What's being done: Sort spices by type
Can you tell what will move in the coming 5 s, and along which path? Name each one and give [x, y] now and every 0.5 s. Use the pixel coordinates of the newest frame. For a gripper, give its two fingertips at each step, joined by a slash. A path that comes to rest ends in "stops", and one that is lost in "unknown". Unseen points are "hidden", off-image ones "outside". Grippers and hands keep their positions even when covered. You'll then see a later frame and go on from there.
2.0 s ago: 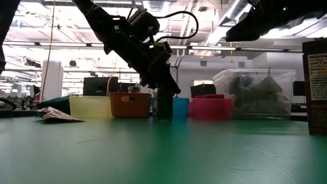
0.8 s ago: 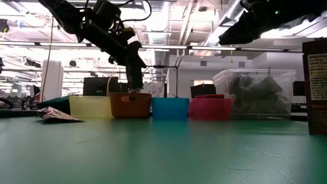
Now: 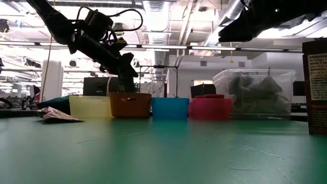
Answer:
dark green spice jar: [126, 82] [125, 87] [123, 92] [123, 95] [124, 97] [124, 97] [124, 97] [124, 97] [124, 87] [126, 89] [127, 94]
robot's left gripper: [132, 75]/[137, 76] [129, 82]/[135, 82] [129, 83]/[135, 82] [130, 81]/[136, 81] [127, 78]/[132, 78] [122, 82]/[126, 81] [121, 95]/[123, 95] [121, 96]/[122, 96] [122, 83]/[123, 82] [127, 90]/[127, 89] [128, 91]/[127, 91]

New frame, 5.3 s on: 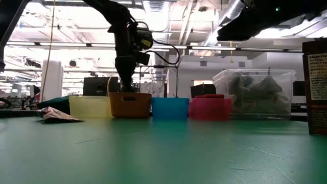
robot's left gripper: [129, 91]/[128, 90] [130, 90]/[129, 91] [125, 77]/[123, 75] [101, 76]/[93, 75] [75, 83]/[60, 84] [79, 14]/outside outside outside outside outside outside
robot's right gripper: [217, 33]/[216, 39] [216, 31]/[216, 37] [217, 32]/[216, 38] [217, 34]/[216, 39] [217, 34]/[217, 39] [217, 35]/[217, 40] [218, 36]/[217, 41] [215, 40]/[215, 48] [209, 36]/[211, 46] [209, 36]/[211, 46] [210, 33]/[211, 44]

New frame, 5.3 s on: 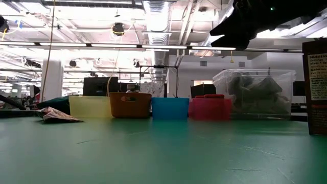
spice bottle with printed white label: hidden hidden hidden [154, 73] [171, 78] [171, 98] [168, 102] stops
robot's left gripper: outside [60, 57]/[33, 54] [145, 56]/[142, 54] [164, 57]/[165, 54] [175, 70]/[178, 70] [176, 89]/[180, 88] [173, 88]/[178, 87] [185, 65]/[187, 64] [197, 64]/[198, 63] [195, 53]/[197, 51] [178, 44]/[181, 41]
robot's right gripper: [210, 33]/[211, 44] [210, 33]/[211, 44] [210, 34]/[211, 45] [220, 31]/[219, 40] [217, 28]/[217, 37] [217, 33]/[217, 40] [219, 33]/[219, 41] [241, 45]/[237, 53] [291, 23]/[272, 36] outside/[302, 39] outside/[321, 49]

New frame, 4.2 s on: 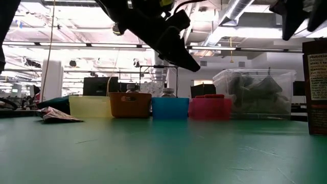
white-capped spice bottle: hidden hidden hidden hidden hidden [240, 63] [193, 65] [178, 76] [174, 89] [170, 101] [170, 101]
robot's left gripper: [196, 68]/[198, 67] [194, 41]/[197, 39] [169, 40]/[172, 36] [159, 29]/[160, 24] [159, 28]/[161, 22] [153, 9]/[158, 5] [132, 28]/[135, 24] [123, 41]/[126, 38] [122, 45]/[124, 42] stops
robot's right gripper: [314, 28]/[285, 38] outside/[315, 38] outside/[322, 52] outside outside [267, 69]/[253, 70] [194, 66]/[188, 64] [176, 82]/[172, 80] [174, 94]/[171, 92] [174, 101]/[171, 98] [177, 76]/[175, 76]

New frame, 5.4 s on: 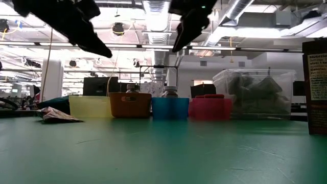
crinkled brown spice packet: [58, 116] [58, 116] [58, 116] [58, 116] [58, 116] [58, 116] [58, 116] [58, 116] [58, 116] [61, 116] [65, 116]
robot's left gripper: [112, 55]/[110, 53] [83, 74]/[76, 72] [75, 97]/[71, 100] [51, 107]/[44, 115] [36, 113]/[24, 123] [52, 104]/[44, 116] [54, 113]/[48, 125] [50, 117]/[47, 124] [47, 121]/[47, 121] [57, 87]/[57, 87] [70, 56]/[70, 56]
robot's right gripper: [176, 51]/[173, 52] [179, 32]/[179, 34] [184, 34]/[185, 36] [184, 36]/[185, 37] [196, 58]/[197, 55] [196, 58]/[197, 56] [196, 58]/[197, 56] [196, 58]/[197, 56] [195, 57]/[196, 55] [195, 56]/[196, 54] [194, 54]/[194, 53]

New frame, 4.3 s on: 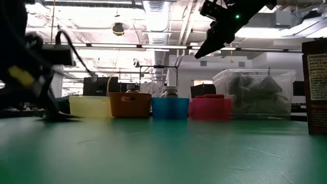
crinkled brown spice packet: [59, 116] [63, 116] [67, 115] [71, 115] [71, 113] [71, 112] [84, 80] [94, 68] [97, 79] [104, 75] [104, 70]
robot's left gripper: [53, 111]/[53, 111] [64, 62]/[64, 62] [78, 56]/[78, 56] [76, 93]/[81, 93] [74, 107]/[80, 109] [77, 118]/[77, 117] [93, 75]/[94, 75] [99, 59]/[99, 59] [97, 75]/[97, 75] [103, 70]/[103, 70] [102, 64]/[103, 64]
robot's right gripper: [195, 57]/[196, 55] [195, 56]/[196, 54] [194, 55]/[195, 53] [194, 54]/[195, 52] [195, 54]/[195, 53] [195, 54]/[195, 53] [193, 53]/[194, 51] [193, 52]/[193, 51] [193, 52]/[193, 51] [177, 38]/[180, 39] [134, 36]/[138, 38]

